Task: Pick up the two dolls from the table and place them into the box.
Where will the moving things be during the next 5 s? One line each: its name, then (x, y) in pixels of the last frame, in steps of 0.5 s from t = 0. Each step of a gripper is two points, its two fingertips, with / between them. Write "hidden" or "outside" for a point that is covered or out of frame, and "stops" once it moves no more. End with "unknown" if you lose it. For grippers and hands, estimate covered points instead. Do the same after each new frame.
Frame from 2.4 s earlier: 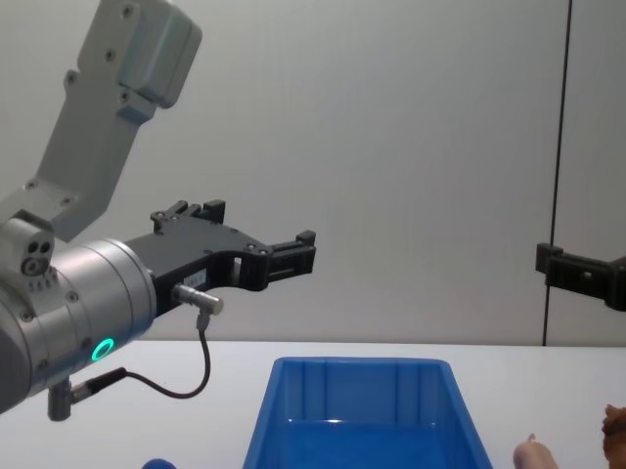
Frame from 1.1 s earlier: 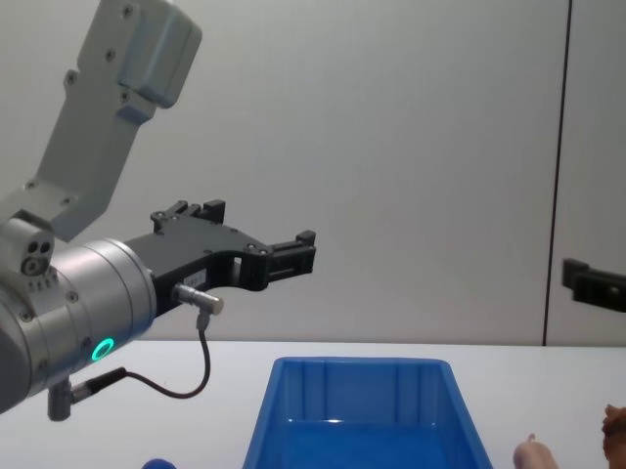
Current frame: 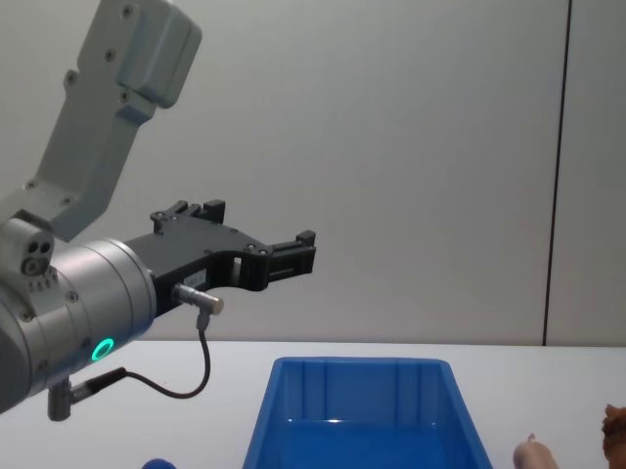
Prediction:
brown toy lion: (617, 443) (617, 443) (617, 443) (615, 441) (610, 404) (554, 332) (472, 325) (371, 424) (331, 463) stops
robot's right gripper: outside outside outside outside (623, 425)/outside (571, 317)/(594, 312) (468, 300)/(490, 293) (380, 376)/(424, 354) (387, 392)/(465, 353) (475, 398)/(557, 364) (524, 435)/(604, 403)

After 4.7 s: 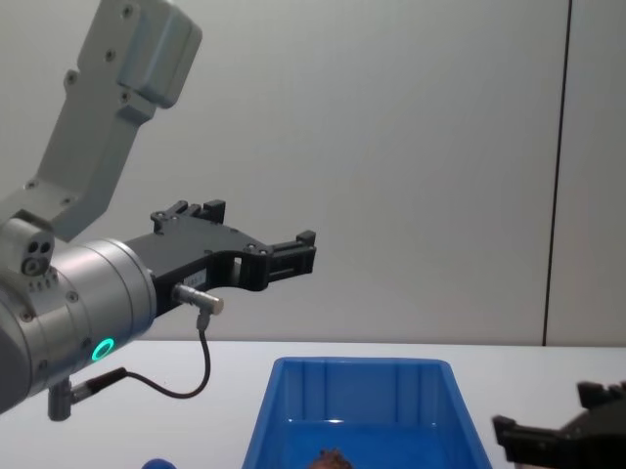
pink toy pig: (536, 459) (536, 459) (536, 459) (536, 457) (535, 446) (510, 357) (408, 405) (310, 461) (276, 467) stops
robot's left gripper: (219, 217)/(303, 247) (219, 217)/(303, 247) (219, 217)/(303, 247) (219, 217)/(303, 247) (219, 217)/(303, 247) (219, 217)/(303, 247) (219, 217)/(303, 247) (219, 217)/(303, 247) (219, 217)/(303, 247) (210, 233)/(293, 264) (155, 291)/(239, 318)
robot's right gripper: (503, 412)/(584, 380) (528, 445)/(607, 414) (519, 467)/(595, 438) outside/(575, 466) (535, 453)/(563, 445) (507, 358)/(536, 349) (431, 343)/(461, 332) (389, 370)/(454, 344) (450, 337)/(526, 311) (501, 327)/(577, 303) (515, 324)/(592, 300)

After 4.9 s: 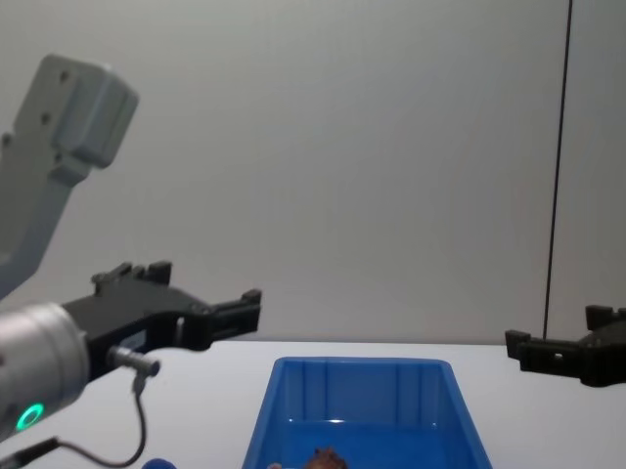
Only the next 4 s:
blue rounded toy: (158, 466) (158, 466) (158, 466) (158, 466) (155, 466) (155, 462) (195, 420) (259, 354) (297, 315)
robot's left gripper: (165, 279)/(249, 306) (131, 344)/(212, 370) (124, 413)/(198, 440) (117, 449)/outside outside outside (152, 415)/(178, 431) (231, 332)/(251, 345) (309, 297)/(348, 322)

